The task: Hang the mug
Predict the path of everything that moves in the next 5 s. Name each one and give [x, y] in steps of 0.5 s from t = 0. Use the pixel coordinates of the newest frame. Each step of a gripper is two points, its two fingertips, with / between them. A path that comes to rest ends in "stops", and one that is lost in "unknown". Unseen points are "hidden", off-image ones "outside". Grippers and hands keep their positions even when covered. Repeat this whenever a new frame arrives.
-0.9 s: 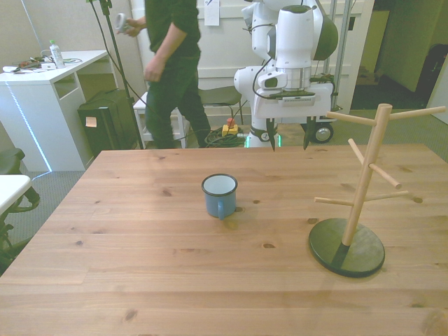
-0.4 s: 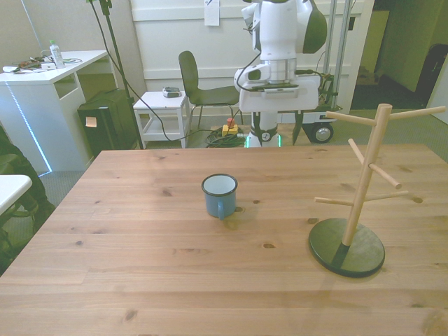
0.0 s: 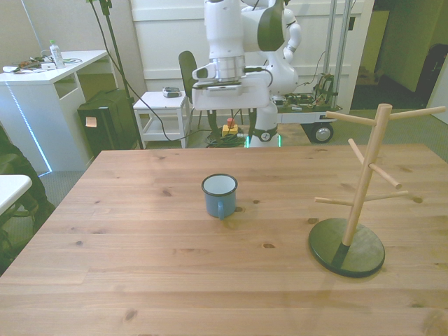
blue mug: [220, 195] [220, 195] [220, 195] [220, 195] [220, 195] [220, 195] [221, 195] [227, 179] [235, 128] [242, 88] [278, 95]
robot gripper: [218, 143]/[249, 142] [186, 151]/[215, 151] [183, 163]/[212, 164] [194, 180]/[224, 182] [198, 188]/[227, 191] [203, 191]/[222, 193] [207, 192]/[215, 192] [211, 177]/[216, 176] [217, 128]/[222, 127] [221, 88]/[227, 88] [254, 95]/[261, 95]

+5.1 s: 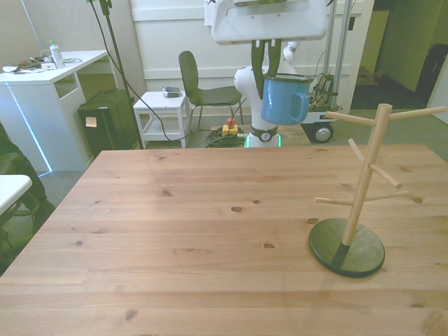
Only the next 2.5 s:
blue mug: [286, 99] [294, 101] [303, 104] [321, 109] [335, 118] [342, 119]
robot gripper: [262, 99]/[269, 98] [269, 101]/[277, 101] [277, 104]/[285, 103] [295, 109]/[303, 109] [309, 116]/[317, 117] [315, 118]/[323, 118]

